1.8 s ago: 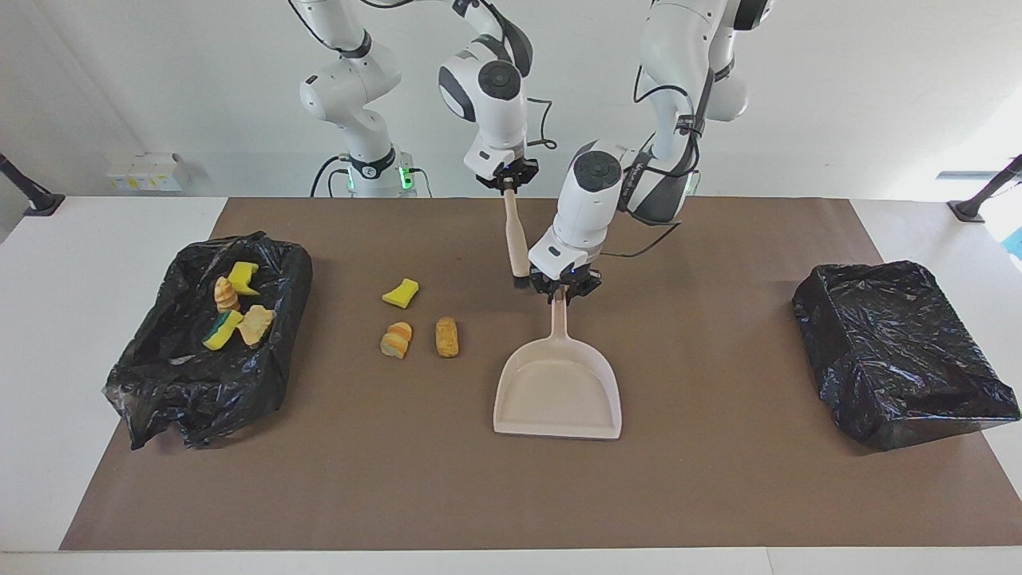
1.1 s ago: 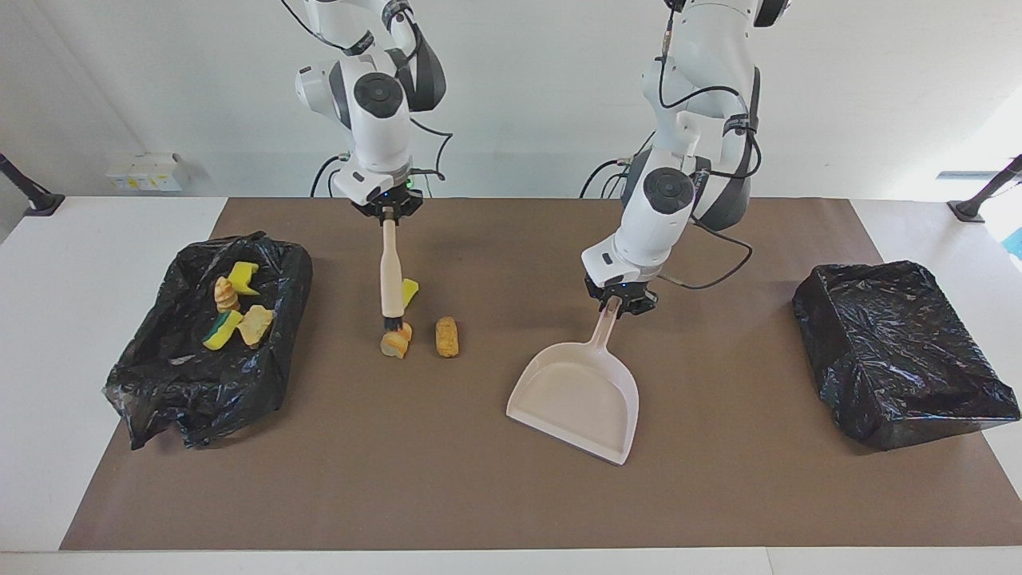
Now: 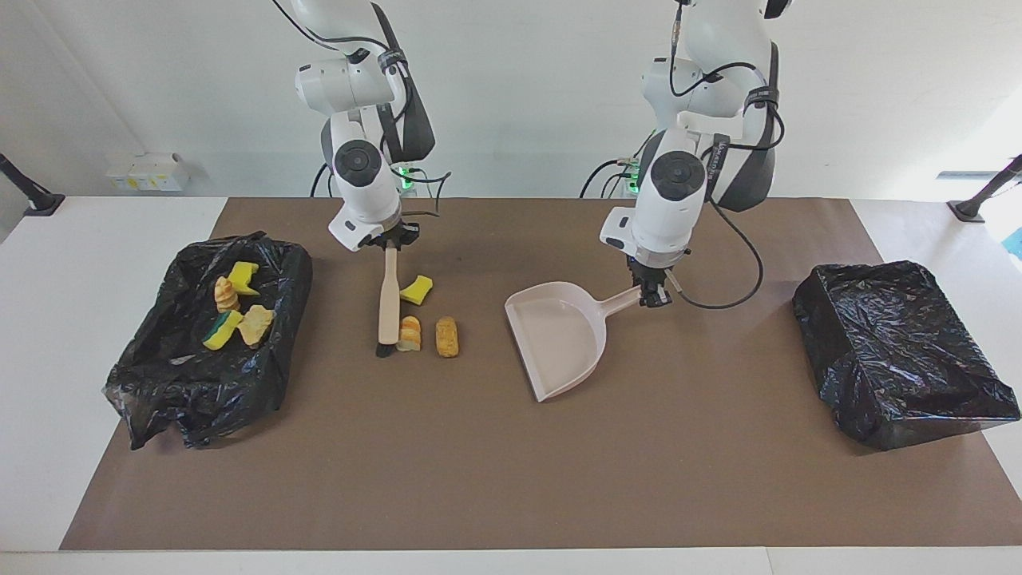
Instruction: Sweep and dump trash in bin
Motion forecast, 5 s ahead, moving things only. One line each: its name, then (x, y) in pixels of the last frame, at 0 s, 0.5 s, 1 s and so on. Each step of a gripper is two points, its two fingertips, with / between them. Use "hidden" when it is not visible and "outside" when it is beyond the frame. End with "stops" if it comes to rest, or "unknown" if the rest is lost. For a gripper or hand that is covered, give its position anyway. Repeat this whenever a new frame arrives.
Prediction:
beige hand brush: (388, 302) (401, 299) (456, 288) (479, 272) (481, 252) (457, 238) (448, 256) (441, 296) (442, 315) (454, 311) (480, 293)
beige dustpan: (559, 335) (555, 330) (549, 319) (546, 317) (544, 317) (546, 318) (542, 316) (537, 315) (551, 318) (582, 314) (589, 304)
yellow-green sponge piece: (415, 289) (430, 287) (485, 273) (504, 266) stops
small striped croissant: (409, 334) (421, 330) (477, 323) (523, 318) (557, 315) (560, 316) (555, 315) (548, 315) (561, 317) (594, 310) (601, 300)
golden oblong bread roll: (447, 337) (452, 337) (492, 344) (497, 347) (497, 348) (497, 348) (489, 346) (476, 337) (474, 329) (484, 327) (507, 315)
robot's left gripper: (634, 289)/(640, 302) (628, 285)/(633, 298) (627, 288)/(632, 301) (623, 297)/(625, 310) (625, 298)/(627, 311) (628, 298)/(630, 312) (621, 298)/(623, 311) (621, 305)/(624, 318) (629, 301)/(631, 315) (670, 289)/(675, 303) (673, 274)/(678, 287)
robot's right gripper: (393, 247)/(404, 246) (440, 237)/(451, 237) (478, 230)/(489, 230) (511, 214)/(521, 214) (473, 195)/(485, 194) (439, 187)/(450, 185) (433, 198)/(444, 196) (420, 250)/(431, 247) (419, 265)/(431, 262) (426, 263)/(437, 260) (468, 241)/(479, 238)

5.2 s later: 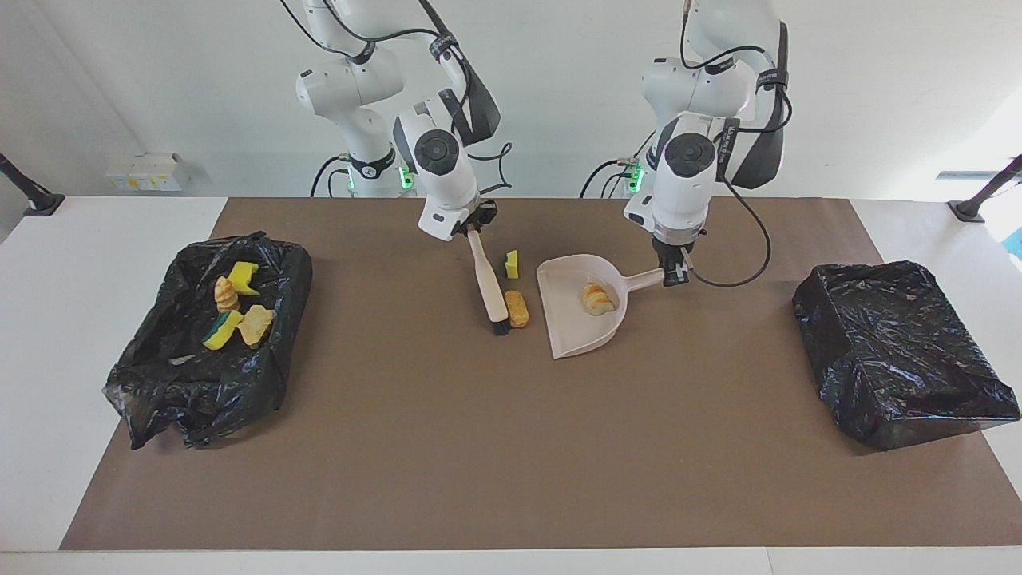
beige hand brush: (489, 284) (492, 278) (520, 263) (502, 261) (451, 249) (450, 249) (469, 236) (487, 228) (506, 231) (508, 233) (498, 232)
beige dustpan: (584, 302) (553, 299) (551, 299) (551, 299) (552, 296) (591, 294) (606, 269) (591, 248) (573, 248) (566, 257) (565, 266)
yellow-green sponge piece: (511, 264) (502, 259) (503, 254) (512, 252) (513, 250) (518, 241) (519, 240) (519, 240) (523, 245) (531, 249) (540, 249)
small striped croissant: (597, 299) (564, 297) (567, 297) (565, 299) (567, 296) (606, 294) (621, 269) (605, 248) (586, 248) (579, 257) (578, 266)
golden oblong bread roll: (516, 308) (517, 302) (548, 302) (542, 305) (543, 301) (582, 299) (597, 275) (583, 255) (564, 253) (557, 262) (556, 272)
robot's left gripper: (663, 273)/(668, 285) (628, 278)/(632, 290) (628, 279)/(632, 290) (627, 281)/(630, 293) (629, 282)/(632, 294) (671, 285)/(673, 298) (689, 257)/(691, 269) (667, 228)/(669, 240) (645, 226)/(648, 237) (630, 244)/(633, 254) (625, 251)/(628, 262)
robot's right gripper: (467, 234)/(478, 231) (471, 227)/(482, 224) (506, 213)/(516, 210) (499, 204)/(510, 201) (436, 198)/(447, 196) (434, 197)/(444, 196) (460, 186)/(470, 184) (485, 175)/(495, 174) (509, 179)/(519, 178) (532, 183)/(541, 181) (543, 179)/(552, 177)

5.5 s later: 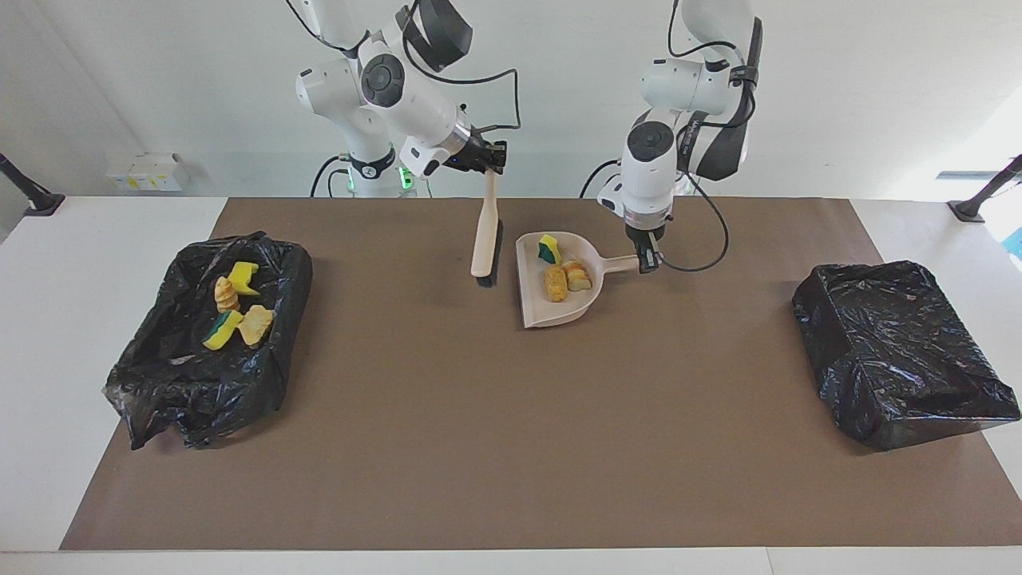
beige hand brush: (487, 232) (455, 237) (494, 246) (520, 253) stops
beige dustpan: (564, 276) (612, 300) (693, 315) (790, 305) (883, 280) (911, 295) (947, 299) (974, 295) (934, 306) (834, 330) (773, 368)
yellow-green sponge piece: (549, 249) (594, 268) (670, 281) (767, 271) (858, 251) (880, 271) (892, 288) (894, 300) stops
small striped croissant: (577, 276) (626, 297) (709, 310) (803, 302) (895, 282) (918, 295) (904, 312) (875, 326) stops
golden oblong bread roll: (556, 283) (606, 306) (688, 323) (785, 314) (876, 293) (890, 313) (883, 334) (867, 347) stops
robot's left gripper: (639, 261)/(642, 272) (696, 278)/(701, 292) (785, 288)/(793, 303) (889, 280)/(897, 295) (998, 259)/(1007, 273) outside outside outside outside (939, 275)/(951, 290) (835, 293)/(851, 304)
robot's right gripper: (493, 172)/(504, 171) (446, 180)/(458, 178) (488, 194)/(499, 193) (519, 207)/(530, 206) (520, 209)/(531, 208) (512, 210)/(536, 208) (492, 231)/(532, 229) (406, 276)/(451, 275) (328, 260)/(378, 262) (264, 204)/(320, 207) (222, 185)/(279, 191)

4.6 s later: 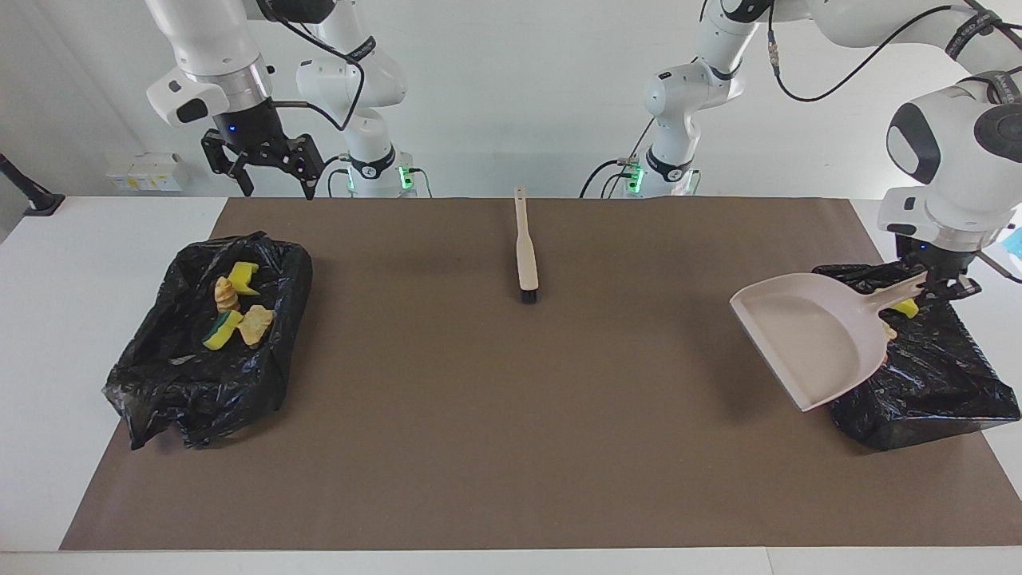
beige dustpan: (816, 334) (763, 374) (703, 394) (625, 391) (577, 394) (556, 401) stops
robot's left gripper: (915, 279)/(929, 293) (818, 295)/(835, 306) (717, 302)/(734, 308) (622, 299)/(639, 301) (565, 310)/(580, 310) (536, 318)/(552, 318) (548, 319)/(592, 316) (633, 330)/(679, 324) (731, 310)/(780, 315) (765, 264)/(819, 270) (766, 231)/(820, 236)
robot's right gripper: (254, 195)/(311, 198) (220, 186)/(277, 190) (220, 188)/(278, 188) (226, 189)/(284, 188) (231, 189)/(289, 188) (246, 190)/(304, 187) (247, 190)/(305, 187) (262, 191)/(320, 186) (254, 191)/(313, 186) (251, 190)/(310, 186) (226, 188)/(284, 187)

